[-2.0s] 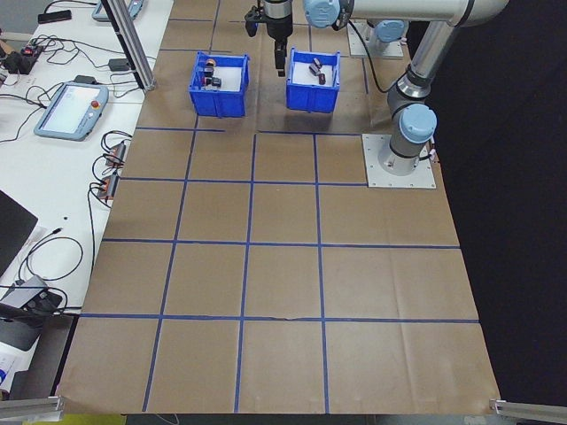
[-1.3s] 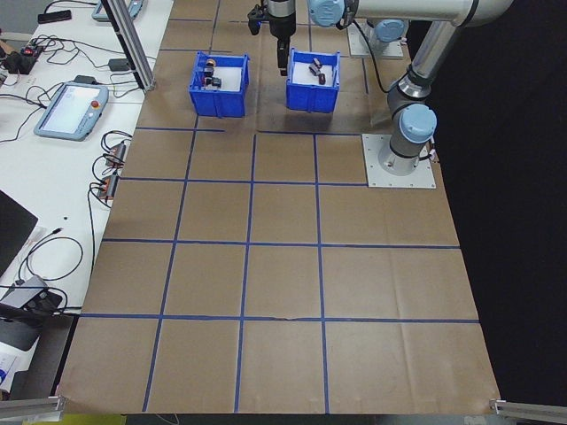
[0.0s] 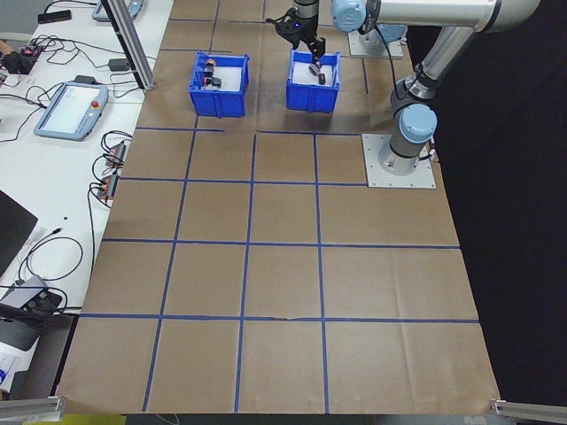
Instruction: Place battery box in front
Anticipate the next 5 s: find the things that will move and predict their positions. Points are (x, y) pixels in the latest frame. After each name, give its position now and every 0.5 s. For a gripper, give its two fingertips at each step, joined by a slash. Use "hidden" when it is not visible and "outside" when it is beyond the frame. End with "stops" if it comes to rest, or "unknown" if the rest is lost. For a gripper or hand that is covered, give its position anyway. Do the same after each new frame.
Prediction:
blue bin with batteries: (313, 81) (313, 81) (313, 81) (313, 81) (313, 81) (313, 81) (312, 80) (309, 78) (307, 75) (302, 73) (288, 75)
blue bin with push buttons: (219, 84) (219, 84) (219, 84) (219, 84) (219, 84) (219, 84) (218, 83) (218, 80) (214, 64) (209, 32) (214, 4)
right gripper: (318, 58)/(296, 49) (330, 60)/(306, 53) (342, 61)/(316, 57) (349, 65)/(323, 61) (348, 69)/(325, 67) (344, 75)/(325, 73) (339, 76)/(326, 75) (336, 72)/(328, 71) (333, 68)/(327, 68) (328, 67)/(322, 67) (315, 71)/(310, 70)
left gripper: outside outside (229, 25)/(252, 31) (227, 43)/(251, 47) (228, 63)/(252, 65) (232, 74)/(255, 75) (236, 78)/(253, 78) (237, 71)/(248, 71) (236, 53)/(242, 53) (231, 28)/(237, 29) outside

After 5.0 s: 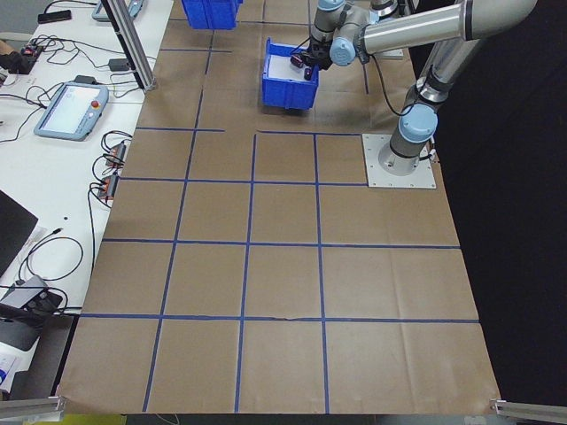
blue bin with batteries: (291, 75) (259, 75) (230, 70) (218, 72) (216, 76) stops
blue bin with push buttons: (212, 4) (230, 0) (245, 1) (256, 1) (263, 2) (269, 3) (274, 5) (284, 13) (291, 26) (297, 42) (303, 58)
right gripper: (318, 71)/(313, 70) (288, 70)/(282, 69) (257, 65)/(252, 64) (245, 66)/(239, 66) (242, 69)/(236, 69) (244, 69)/(232, 68) (246, 66)/(230, 63) (253, 51)/(233, 42) (263, 50)/(248, 40) (275, 54)/(267, 46) (287, 59)/(286, 52)

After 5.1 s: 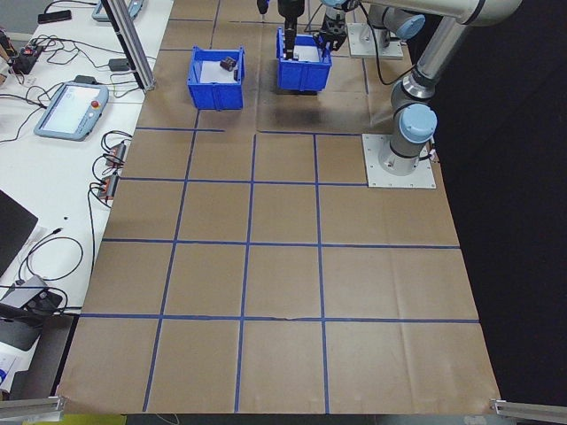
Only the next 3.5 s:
left gripper: (324, 53)/(330, 54) (322, 55)/(332, 57) (319, 58)/(333, 60) (317, 52)/(334, 54) (317, 34)/(335, 33) outside outside outside

